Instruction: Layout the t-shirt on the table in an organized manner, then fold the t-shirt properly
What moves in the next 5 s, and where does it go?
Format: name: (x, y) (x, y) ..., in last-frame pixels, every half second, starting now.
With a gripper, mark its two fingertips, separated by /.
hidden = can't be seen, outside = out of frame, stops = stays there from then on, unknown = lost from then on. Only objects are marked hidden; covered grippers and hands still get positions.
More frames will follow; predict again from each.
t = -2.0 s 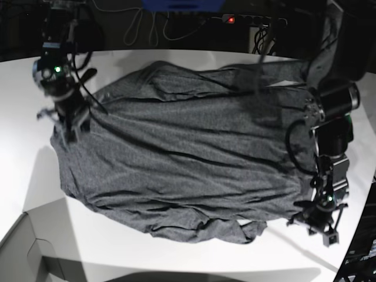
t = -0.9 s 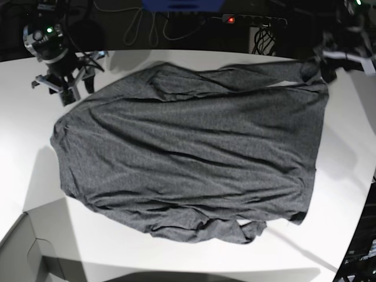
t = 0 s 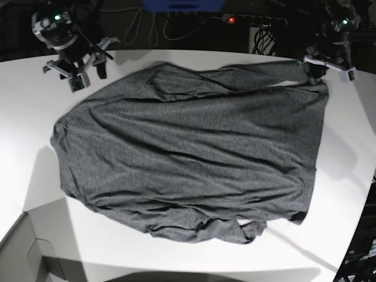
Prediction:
grey t-shirt: (192, 149) (192, 149) (192, 149) (192, 149) (193, 151) (193, 159) (192, 160) stops
robot's left gripper: (316, 76)/(314, 76) (319, 79)/(318, 79) (318, 78)/(317, 78) (319, 78)/(317, 78) (326, 91)/(325, 91) (342, 102)/(341, 103) (337, 103)/(336, 103) (337, 108)/(336, 109) (328, 99)/(327, 100) (346, 91)/(333, 100) (355, 83)/(337, 97)
robot's right gripper: (104, 74)/(89, 79) (134, 78)/(115, 86) (155, 72)/(136, 80) (153, 72)/(147, 75) (137, 89)/(136, 90) (137, 109)/(136, 109) (145, 123)/(144, 124) (150, 143)/(149, 144) (155, 141)/(154, 142) (154, 140)/(153, 141) (145, 142)/(129, 151)

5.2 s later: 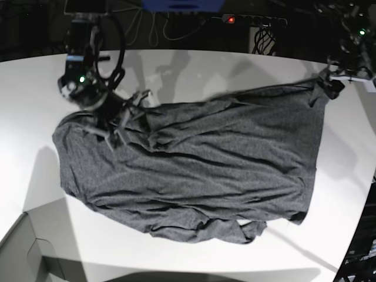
robot's left gripper: (348, 82)/(331, 96) (331, 89)/(315, 103) (318, 102)/(311, 108) (316, 107)/(315, 108) (330, 124)/(328, 125) (330, 122)/(328, 123) (332, 124)/(331, 124) (340, 129)/(338, 130) (342, 132)/(341, 133) (349, 126)/(347, 126) (347, 136)/(345, 136)
robot's right gripper: (147, 130)/(129, 140) (149, 110)/(131, 119) (135, 105)/(118, 114) (153, 103)/(137, 115) (168, 99)/(152, 112) (152, 116)/(136, 128) (157, 106)/(141, 118) (149, 107)/(148, 108) (137, 120)/(135, 121) (141, 111)/(139, 112) (141, 127)/(139, 129)

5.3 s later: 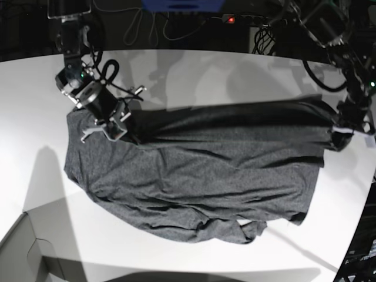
grey t-shirt: (197, 166) (197, 164) (196, 158) (195, 154) (194, 151) stops
robot's left gripper: (338, 144)/(337, 145) (338, 147)/(336, 148) (344, 128)/(342, 129) (342, 120)/(340, 121) stops
robot's right gripper: (140, 139)/(138, 140) (139, 138)/(137, 139) (142, 90)/(140, 92) (141, 82)/(139, 83) (140, 81)/(125, 93) (186, 76)/(171, 92) (203, 68)/(189, 83) (196, 76)/(194, 77) (188, 99)/(187, 100) (199, 86)/(195, 91) (203, 74)/(191, 89)

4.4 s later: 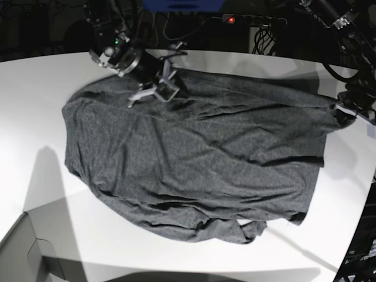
robot's left gripper: (342, 120)/(340, 121) (342, 120)/(340, 121) (342, 120)/(340, 121) (342, 120)/(340, 121) (342, 121)/(340, 122) (342, 122)/(340, 122) (343, 137)/(341, 137) stops
robot's right gripper: (188, 92)/(187, 94) (204, 73)/(191, 89) (201, 73)/(193, 83) (196, 74)/(196, 75) (189, 96)/(188, 97) (183, 114)/(182, 115) (205, 84)/(194, 102) (202, 79)/(189, 97) (201, 72)/(190, 89) (196, 81)/(195, 82) (182, 113)/(181, 115)

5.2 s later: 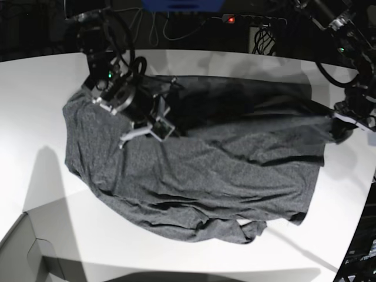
robot's left gripper: (338, 135)/(336, 136) (336, 143)/(334, 144) (334, 143)/(332, 144) (331, 143)/(329, 143) (331, 143)/(329, 144) (331, 143)/(329, 143) (331, 143)/(330, 143) (332, 143)/(330, 143) (332, 143)/(331, 143) (333, 143)/(331, 144) (334, 146)/(332, 147)
robot's right gripper: (178, 130)/(177, 131) (176, 141)/(174, 142) (172, 148)/(171, 149) (168, 130)/(153, 145) (196, 98)/(187, 117) (197, 103)/(188, 120) (200, 104)/(192, 119) (197, 109)/(195, 113) (195, 107)/(194, 108) (183, 86)/(182, 87) (182, 55)/(181, 56)

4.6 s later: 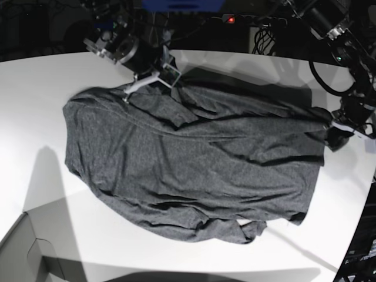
grey t-shirt: (195, 152) (195, 149) (195, 149) (195, 150) (196, 150) (196, 152) (196, 154) (196, 157) (195, 162) stops
robot's left gripper: (333, 143)/(331, 144) (334, 146)/(332, 147) (335, 138)/(333, 139) (338, 127)/(336, 128) (347, 131)/(345, 131) (347, 131)/(345, 131) (345, 126)/(344, 126) (349, 130)/(347, 131) (351, 160)/(350, 161) (343, 174)/(342, 175) (325, 185)/(324, 186)
robot's right gripper: (181, 82)/(181, 83) (181, 54)/(180, 55) (180, 49)/(179, 50) (185, 50)/(182, 55) (199, 59)/(186, 78) (206, 53)/(192, 71) (191, 67)/(188, 70) (187, 82)/(186, 83) (188, 113)/(187, 114) (185, 129)/(185, 130) (178, 138)/(177, 139)

